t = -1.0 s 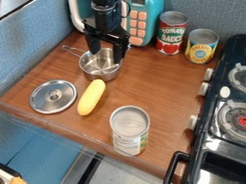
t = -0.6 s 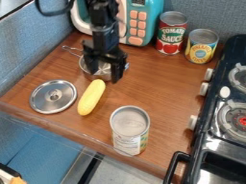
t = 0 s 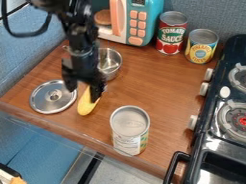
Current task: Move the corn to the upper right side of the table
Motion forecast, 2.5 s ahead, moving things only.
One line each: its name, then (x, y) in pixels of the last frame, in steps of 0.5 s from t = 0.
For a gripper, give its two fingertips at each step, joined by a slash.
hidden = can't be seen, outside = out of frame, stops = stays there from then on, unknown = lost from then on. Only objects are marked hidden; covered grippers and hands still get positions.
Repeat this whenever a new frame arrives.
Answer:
yellow corn cob: (91, 97) (89, 89) (119, 64) (149, 58) (162, 66) (169, 73)
black robot gripper: (71, 91)/(94, 103) (74, 95)/(93, 104) (103, 73)/(123, 81) (134, 67)/(154, 74) (148, 75)/(168, 81) (155, 81)/(176, 87)

